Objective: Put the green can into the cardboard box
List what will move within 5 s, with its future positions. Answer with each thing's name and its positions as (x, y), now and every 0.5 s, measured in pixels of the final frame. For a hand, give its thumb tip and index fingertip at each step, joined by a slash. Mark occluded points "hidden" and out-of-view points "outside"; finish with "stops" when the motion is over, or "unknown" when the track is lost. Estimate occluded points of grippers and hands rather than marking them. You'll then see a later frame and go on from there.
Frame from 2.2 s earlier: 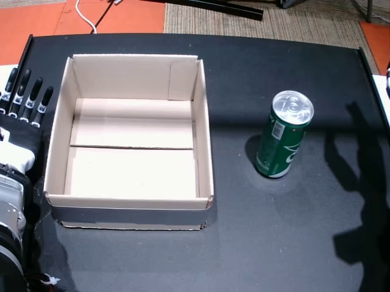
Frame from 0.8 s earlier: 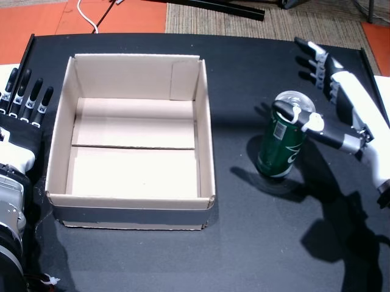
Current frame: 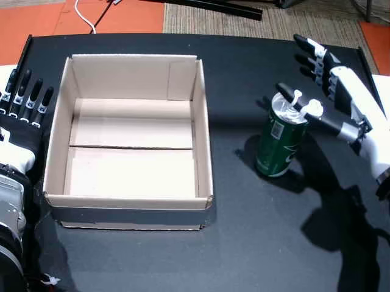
green soda can: (283, 134) (283, 134) (282, 133) (281, 133) (279, 133) (273, 130) (277, 110) (280, 80) hidden hidden hidden
left robot hand: (0, 94)/(15, 70) (0, 94)/(15, 70) (0, 95)/(15, 71) (0, 95)/(14, 71) (0, 96)/(13, 72) (0, 97)/(11, 73) (0, 97)/(11, 72) (0, 94)/(13, 70) (1, 91)/(17, 67) (3, 89)/(20, 67) (6, 89)/(24, 68)
right robot hand: (278, 86)/(295, 36) (255, 102)/(278, 58) (252, 115)/(273, 68) (250, 128)/(268, 78) (247, 141)/(263, 88) (247, 136)/(241, 113) (250, 112)/(248, 93) (253, 84)/(256, 61) outside outside outside

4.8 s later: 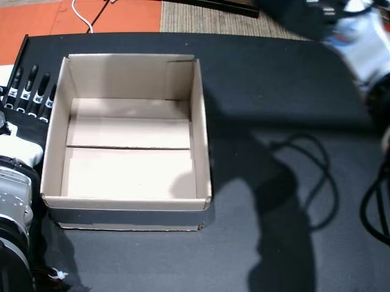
green soda can: hidden (52, 28) (113, 56) (140, 66) (146, 72) (148, 82) (145, 91) (133, 114) (117, 146) (131, 133) (144, 119)
left robot hand: (3, 89)/(21, 68) (10, 89)/(28, 68) (8, 88)/(28, 69) (7, 87)/(28, 68) (8, 87)/(30, 66) (9, 86)/(32, 65) (11, 85)/(32, 65) (12, 85)/(31, 68) (10, 86)/(29, 72) stops
right robot hand: outside (45, 61)/(40, 12) (95, 89)/(81, 36) (114, 100)/(103, 45) (115, 105)/(111, 51) (115, 115)/(113, 61) (112, 123)/(108, 70) (103, 130)/(99, 82) (93, 132)/(88, 92) outside outside

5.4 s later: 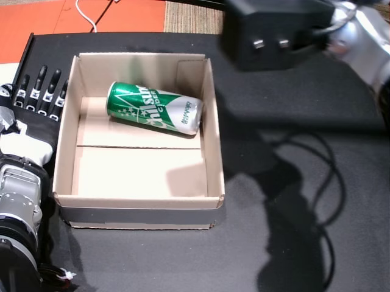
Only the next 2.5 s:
left robot hand: (9, 86)/(27, 75) (7, 86)/(25, 70) (5, 86)/(23, 65) (3, 86)/(20, 66) (2, 86)/(17, 67) (1, 86)/(15, 68)

